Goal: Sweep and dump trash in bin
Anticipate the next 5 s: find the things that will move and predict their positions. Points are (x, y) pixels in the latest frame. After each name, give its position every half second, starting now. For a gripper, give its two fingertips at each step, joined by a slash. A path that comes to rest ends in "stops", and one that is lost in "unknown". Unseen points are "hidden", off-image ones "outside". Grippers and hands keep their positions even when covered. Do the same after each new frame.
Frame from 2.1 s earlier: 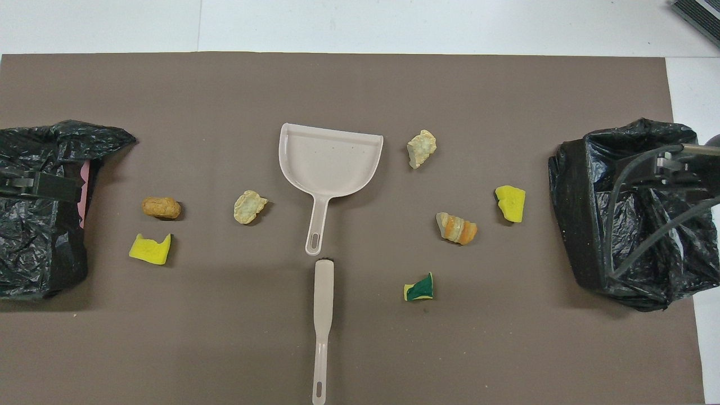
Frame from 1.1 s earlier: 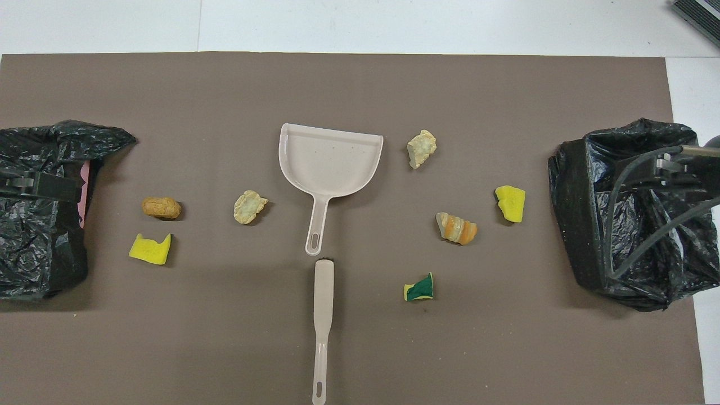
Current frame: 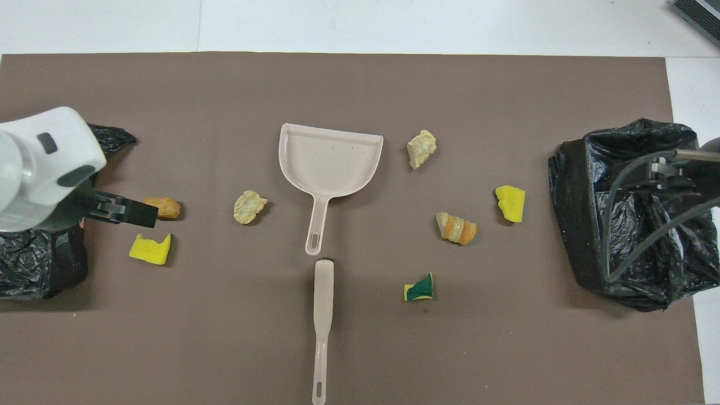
beige dustpan: (328, 172) (328, 172) (328, 172) (328, 172) (328, 172) (328, 172) (328, 172) (329, 171) (332, 159) (337, 138) (356, 158)
beige hand brush: (322, 326) (322, 326) (322, 326) (322, 326) (322, 326) (322, 326) hidden hidden (280, 330) (246, 303) (180, 261)
robot's left gripper: (150, 217)/(90, 205) (245, 279)/(188, 267) (288, 331)/(235, 318) (327, 349)/(281, 338) (343, 355)/(301, 347) (328, 356)/(315, 354) (323, 359)/(311, 357) (315, 359)/(303, 357) (284, 349)/(273, 347) (251, 328)/(239, 327) (189, 287)/(176, 286)
robot's right gripper: (683, 197)/(615, 188) (669, 203)/(602, 194) (594, 185)/(533, 177) (477, 189)/(425, 179) (405, 198)/(358, 188) (356, 214)/(313, 207) (338, 224)/(299, 219) (327, 225)/(311, 223) (335, 214)/(321, 213) (375, 186)/(362, 193) (419, 170)/(414, 183)

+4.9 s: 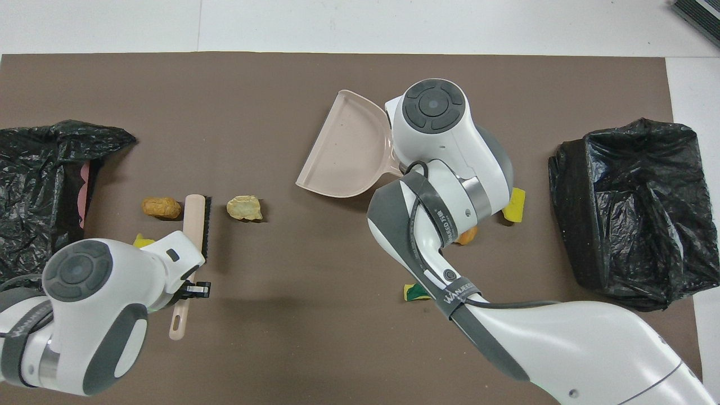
beige dustpan: (356, 153) (360, 188) (358, 207) (358, 200) (357, 198) (357, 196) (357, 195) (360, 195) (371, 202) (376, 203) (379, 200)
beige hand brush: (189, 262) (121, 251) (117, 254) (171, 249) (240, 249) (311, 250) (312, 244) (275, 267) (302, 316) (324, 292) (349, 255)
brown nugget: (161, 208) (161, 208) (161, 208) (197, 210) (264, 214) (338, 216) (344, 222) (350, 222) (365, 229) (372, 231) (379, 227)
notched yellow sponge piece: (151, 250) (151, 250) (152, 253) (188, 259) (254, 263) (321, 264) (323, 266) (322, 265) (321, 263) (332, 250) (356, 224)
pale rounded bread chunk: (244, 207) (244, 207) (244, 207) (248, 206) (287, 199) (355, 187) (351, 186) (356, 186) (367, 192) (372, 194) (375, 191)
robot's left gripper: (197, 292)/(185, 292) (129, 277)/(116, 277) (122, 281)/(109, 282) (177, 273)/(165, 274) (249, 272)/(238, 273) (322, 277)/(310, 277) (331, 266)/(319, 270) (299, 283)/(289, 291) (325, 336)/(315, 344) (347, 305)/(338, 313) (376, 270)/(367, 276)
robot's right gripper: (417, 169)/(411, 181) (424, 173)/(425, 187) (420, 184)/(423, 198) (420, 182)/(422, 196) (420, 180)/(421, 194) (420, 179)/(421, 193) (421, 178)/(422, 192) (424, 175)/(427, 188) (432, 172)/(436, 184) (435, 170)/(440, 183) (438, 169)/(443, 181)

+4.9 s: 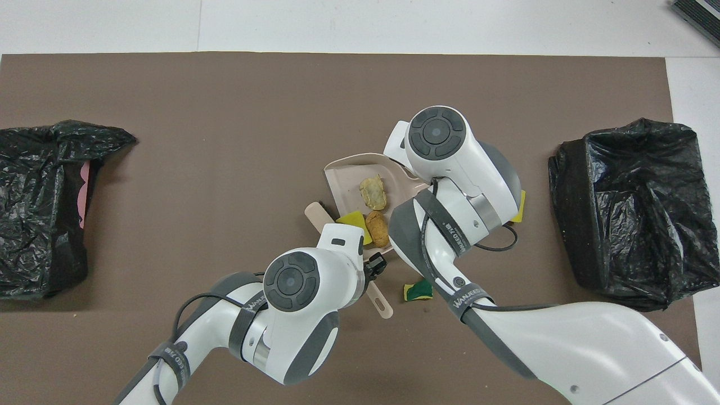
beige dustpan: (379, 200) (380, 198) (384, 185) (420, 148) (520, 136) (614, 155) (683, 197) (688, 222) (706, 232) (719, 226) (714, 198)
beige hand brush: (348, 258) (355, 239) (318, 237) (315, 257) (336, 305) (339, 322) stops
brown nugget: (377, 228) (394, 218) (398, 208) (427, 180) (522, 173) (615, 196) (681, 234) (672, 258) (654, 268) (641, 269) (641, 269)
notched yellow sponge piece: (353, 226) (370, 211) (372, 201) (402, 166) (498, 155) (591, 175) (653, 215) (633, 246) (628, 252) (631, 246) (631, 246)
pale rounded bread chunk: (374, 192) (381, 185) (387, 175) (422, 139) (521, 127) (615, 147) (679, 187) (650, 218) (635, 227) stops
robot's left gripper: (372, 273)/(363, 280) (380, 256)/(370, 262) (336, 254)/(326, 260) (329, 274)/(318, 278) (351, 333)/(340, 335) (352, 335)/(329, 338) (342, 280)/(298, 286) (283, 216)/(239, 224) (198, 192)/(150, 195) (138, 187)/(86, 185) (125, 181)/(69, 181)
robot's right gripper: (438, 169)/(442, 182) (440, 167)/(445, 180) (447, 163)/(450, 176) (493, 137)/(492, 152) (610, 134)/(608, 151) (715, 165)/(713, 182) outside outside outside outside outside

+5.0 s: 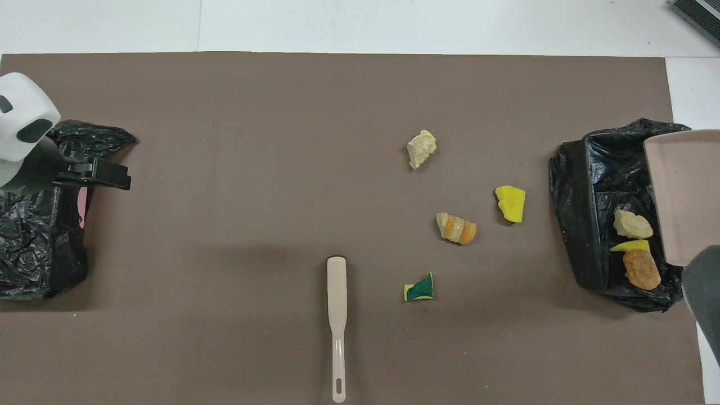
beige dustpan: (714, 198) (622, 168) (524, 140) (442, 114) (386, 117) (358, 128) (343, 134) (335, 145) stops
robot's left gripper: (125, 181)/(69, 181) (120, 182)/(63, 179) (109, 193)/(51, 189) (102, 206)/(42, 201) stops
robot's right gripper: outside outside (599, 152)/(590, 169) (501, 148)/(487, 159) (417, 171)/(401, 175) (357, 187)/(343, 187) (347, 188)/(333, 188) (342, 191)/(326, 191) (348, 204)/(314, 205) (359, 299)/(323, 301) (366, 353)/(332, 355)

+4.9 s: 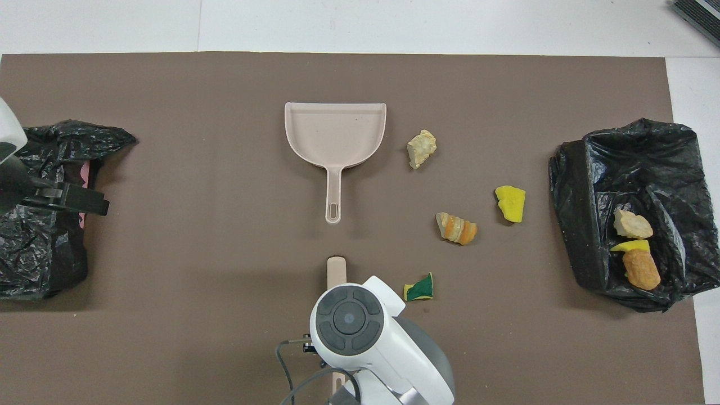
beige hand brush: (338, 324) (338, 324) (338, 325) (353, 324) (402, 325) (440, 334) (425, 333) (407, 307) (414, 266) (452, 229) (513, 209)
green and yellow sponge piece: (420, 288) (420, 288) (420, 288) (420, 288) (420, 288) (420, 288) (420, 288) (405, 276) (399, 247) (397, 233) (397, 233)
robot's left gripper: (102, 207)/(42, 200) (113, 206)/(53, 198) (193, 189)/(137, 175) (273, 185)/(225, 172) (338, 194)/(295, 183) (359, 202)/(317, 193) (356, 206)/(324, 200) (333, 206)/(329, 205) (335, 201)/(316, 198) (338, 190)/(322, 187) (310, 185)/(296, 181)
robot's right gripper: (366, 345)/(331, 346) (361, 365)/(327, 368) (350, 373)/(327, 375) (347, 377)/(334, 376) (402, 380)/(389, 376) (418, 387)/(407, 379) (392, 376)/(384, 366) (375, 348)/(367, 339) (373, 296)/(364, 288) (436, 283)/(424, 277) (515, 253)/(501, 252)

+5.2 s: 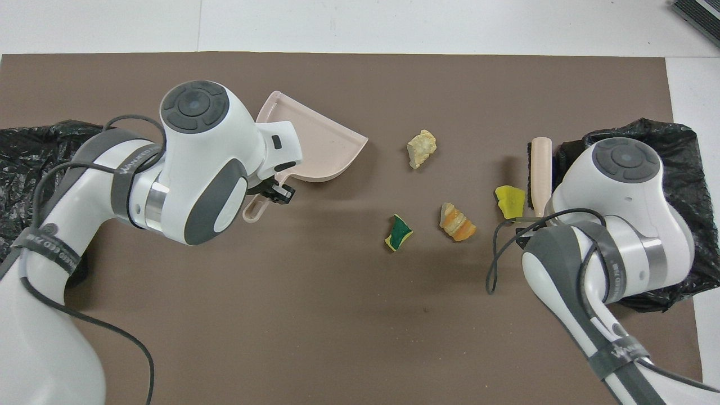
beige dustpan: (304, 147) (299, 182) (313, 211) (333, 239) (337, 238) (338, 233) (336, 221) stops
beige hand brush: (540, 206) (527, 230) (485, 249) (448, 263) (393, 281) (382, 266) (430, 209) (469, 157) (444, 158) (402, 190) (390, 205)
pale jagged bread chunk: (421, 149) (421, 149) (421, 149) (421, 149) (421, 149) (421, 149) (421, 149) (419, 150) (408, 157) (371, 185) (356, 205)
orange striped bread piece: (457, 223) (449, 223) (433, 224) (401, 224) (336, 214) (332, 210) (329, 200) stops
yellow sponge piece: (511, 204) (492, 210) (457, 221) (423, 229) (347, 237) (345, 231) (352, 220) (351, 219) (350, 215) (344, 217) (336, 225)
green and yellow sponge piece: (397, 233) (397, 233) (395, 233) (377, 236) (322, 247) (326, 248) (333, 239) (332, 237) (334, 236) (329, 239) (325, 240)
robot's left gripper: (278, 194)/(264, 188) (242, 211)/(234, 198) (251, 236)/(247, 223) (272, 259)/(269, 244) (276, 259)/(273, 245) (279, 259)/(275, 246) (282, 255)/(276, 242) (282, 254)/(276, 242) (284, 255)/(277, 243) (287, 262)/(279, 250) (288, 264)/(280, 252)
robot's right gripper: (547, 252)/(533, 251) (558, 278)/(546, 279) (502, 293)/(490, 295) (455, 310)/(443, 309) (401, 338)/(388, 339) (391, 326)/(378, 327) (445, 260)/(433, 261) (496, 195)/(484, 198) (473, 183)/(463, 188) (425, 228)/(415, 233) (414, 247)/(404, 253)

